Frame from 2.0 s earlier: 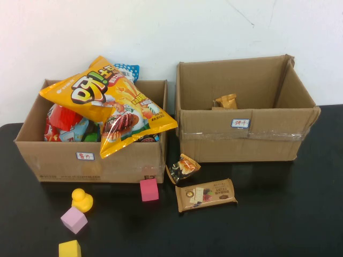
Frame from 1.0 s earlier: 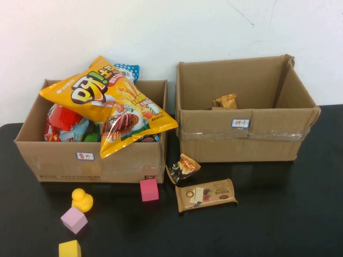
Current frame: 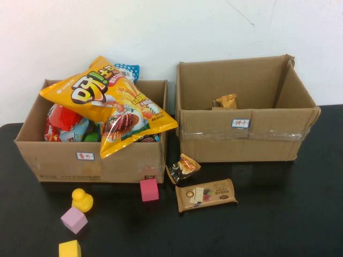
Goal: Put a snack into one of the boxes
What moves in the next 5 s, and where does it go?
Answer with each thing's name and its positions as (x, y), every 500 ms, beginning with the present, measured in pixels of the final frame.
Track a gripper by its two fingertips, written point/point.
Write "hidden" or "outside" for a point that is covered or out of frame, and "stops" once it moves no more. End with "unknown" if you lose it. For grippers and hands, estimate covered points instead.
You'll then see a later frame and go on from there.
tan rectangular biscuit packet: (206, 195) (206, 195) (206, 195) (206, 195) (206, 195) (206, 195) (206, 195) (206, 195) (202, 203) (199, 212) (196, 211)
robot's right gripper: outside outside outside outside (340, 169)/(340, 169) (239, 210)/(244, 197) (217, 221)/(221, 195) (210, 208)/(214, 182) (206, 219)/(212, 194) (192, 216)/(199, 190) (199, 229)/(203, 202)

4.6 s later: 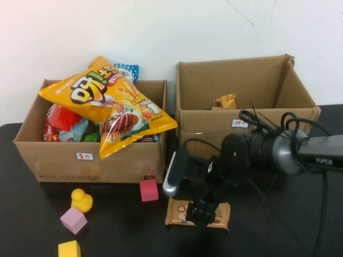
tan rectangular biscuit packet: (198, 214) (195, 210) (193, 207) (215, 107) (247, 62) hidden hidden hidden hidden hidden hidden
robot's right gripper: (191, 215)/(198, 189) (200, 231)/(203, 206) (198, 216)/(200, 195) (209, 82)/(220, 60) (221, 75)/(243, 68) (216, 47)/(240, 41) (207, 133)/(231, 130) (201, 173)/(225, 175) (180, 168)/(201, 162) (185, 169)/(206, 164) (179, 177)/(194, 172)

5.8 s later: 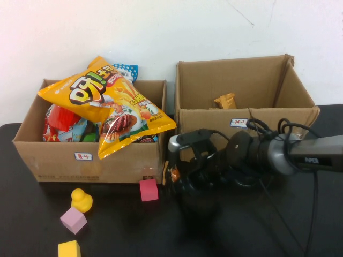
small black and orange snack packet: (175, 174) (193, 206) (208, 209) (217, 211) (217, 211) (212, 213) (210, 204) hidden hidden hidden hidden
robot's left gripper: outside (4, 239)/(4, 239) (50, 192)/(50, 192) (137, 190)/(137, 191) (162, 193)/(162, 193) (169, 200)/(169, 200) (169, 201)/(170, 201) (163, 170)/(163, 170) (157, 159)/(157, 159) (17, 67)/(17, 67) outside
robot's right gripper: (183, 184)/(185, 183) (200, 185)/(200, 185) (208, 129)/(209, 129) (248, 166)/(248, 166) (231, 202)/(248, 197) (208, 209)/(227, 204) (208, 216)/(212, 214) (210, 115)/(212, 114) (225, 80)/(245, 76) (264, 2)/(264, 2) (315, 79)/(316, 79)

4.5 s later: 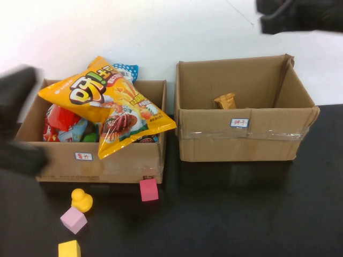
robot's left gripper: (17, 67)/(17, 67) outside (87, 212)/(87, 212) (100, 234)/(100, 234) (97, 231)/(98, 231) (85, 219)/(85, 220) (79, 221)/(79, 221) outside outside outside outside
robot's right gripper: (264, 2)/(264, 2) (315, 79)/(316, 79) outside (332, 218)/(332, 218) (342, 169)/(342, 169) (340, 172)/(340, 172) (339, 172)/(339, 172) (338, 174)/(338, 174) stops

